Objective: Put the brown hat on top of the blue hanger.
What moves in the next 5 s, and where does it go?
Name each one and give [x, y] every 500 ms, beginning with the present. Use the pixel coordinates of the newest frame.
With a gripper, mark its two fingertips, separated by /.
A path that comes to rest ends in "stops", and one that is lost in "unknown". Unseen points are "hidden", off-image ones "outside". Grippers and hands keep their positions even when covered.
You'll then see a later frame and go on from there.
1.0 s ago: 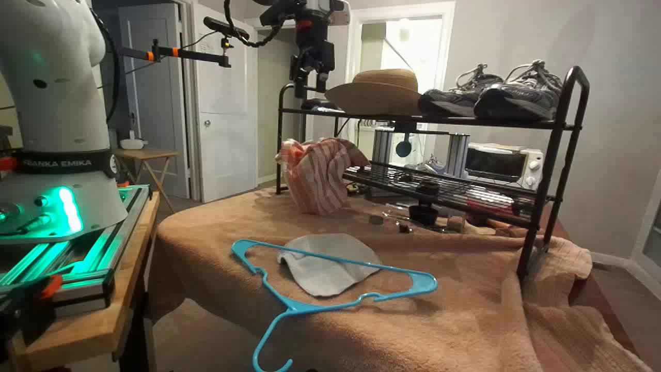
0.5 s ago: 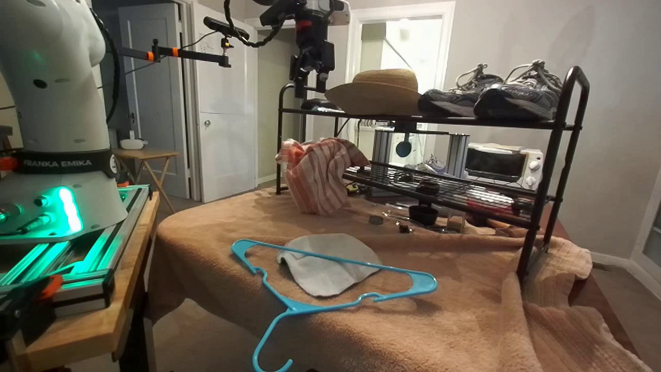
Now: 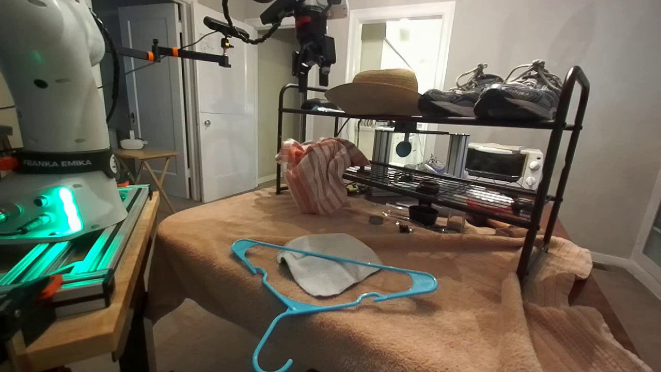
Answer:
brown straw hat: [378, 94] [378, 94] [378, 94] [378, 94] [378, 94] [378, 94] [377, 79] [376, 57] [391, 38] [398, 39] [399, 55]
gripper: [323, 86]/[303, 93] [331, 67]/[312, 76] [349, 64]/[330, 76] [366, 63]/[346, 80] [373, 70]/[362, 81] [372, 77]/[370, 78] [373, 60]/[372, 62] [375, 20]/[374, 22] outside outside [392, 3]/[392, 7]

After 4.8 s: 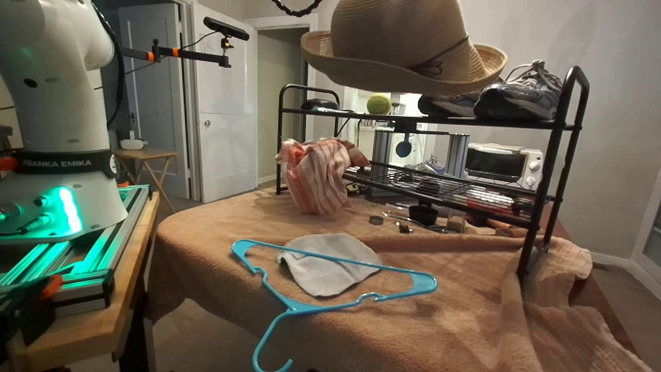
brown straw hat: [401, 43] [395, 73] [390, 103] [384, 133] [361, 181] [338, 228] [321, 259] [311, 263] [301, 259] [299, 246] [303, 237]
gripper: outside [387, 36]/[387, 40] [392, 60]/[392, 64] [391, 65]/[391, 68] [382, 132]/[382, 134] [365, 174]/[365, 176] [339, 199]/[339, 200] [323, 205]/[323, 205] [309, 207]/[309, 206] [308, 199]/[307, 199] [310, 191]/[309, 191]

